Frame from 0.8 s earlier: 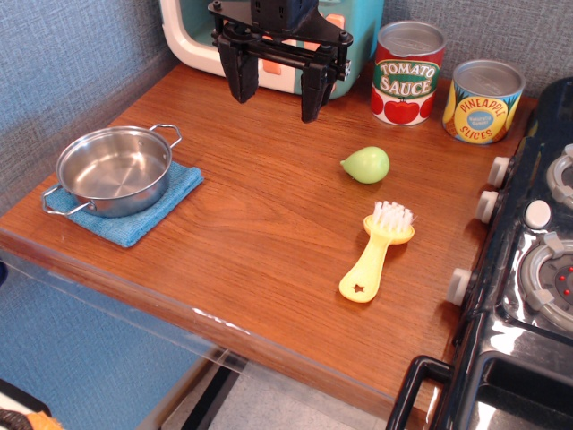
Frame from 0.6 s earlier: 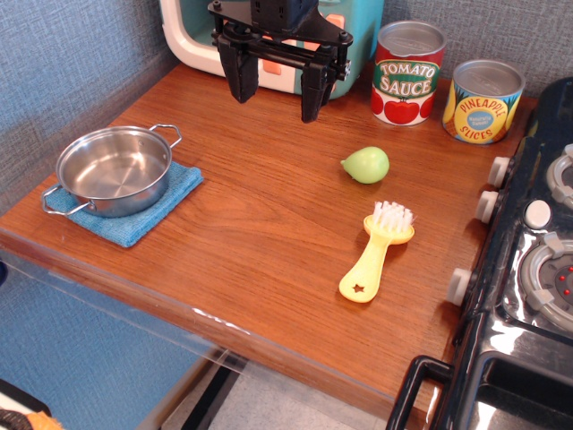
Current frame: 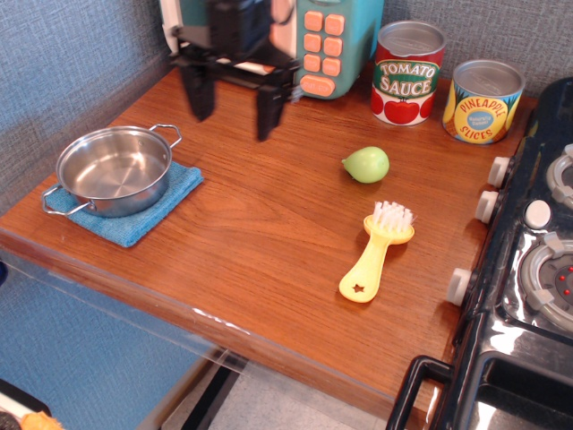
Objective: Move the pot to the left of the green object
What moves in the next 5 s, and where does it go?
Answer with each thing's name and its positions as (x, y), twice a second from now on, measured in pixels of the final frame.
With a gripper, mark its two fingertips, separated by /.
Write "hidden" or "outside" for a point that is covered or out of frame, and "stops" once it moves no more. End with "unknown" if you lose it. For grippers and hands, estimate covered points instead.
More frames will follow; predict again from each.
small steel pot: (114, 171) (113, 171) (111, 170) (98, 169) (97, 167) (165, 150) (232, 133) (262, 127) stops
black robot gripper: (201, 119)/(263, 140) (133, 145)/(189, 170) (110, 185)/(165, 199) (125, 185)/(151, 200) (126, 176)/(141, 188) (194, 162)/(207, 173) (262, 149)/(274, 158) (292, 145)/(303, 154) (279, 86)/(320, 100) (224, 80)/(283, 100) (165, 130)/(223, 150)

